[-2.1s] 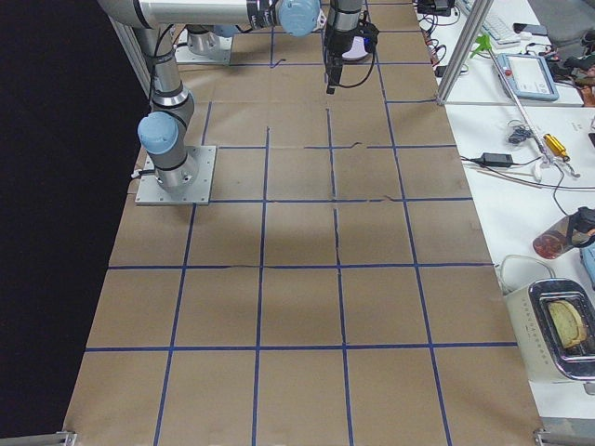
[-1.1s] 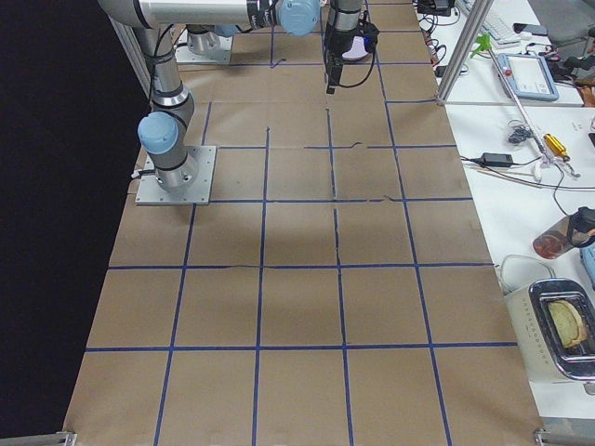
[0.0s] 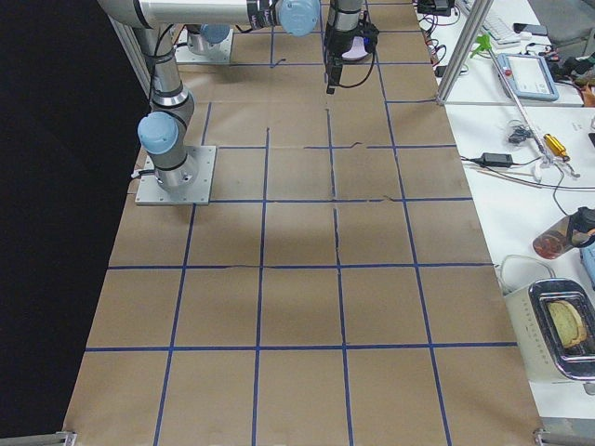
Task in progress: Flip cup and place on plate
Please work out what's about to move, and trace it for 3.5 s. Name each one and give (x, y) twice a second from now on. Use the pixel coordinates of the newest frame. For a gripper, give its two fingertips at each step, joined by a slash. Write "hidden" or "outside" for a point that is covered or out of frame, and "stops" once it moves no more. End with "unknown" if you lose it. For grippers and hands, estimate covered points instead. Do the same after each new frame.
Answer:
right gripper: (342, 17)/(349, 22) (351, 36)/(354, 42) (353, 39)/(355, 46) (353, 35)/(355, 43) (353, 25)/(356, 34) outside outside outside

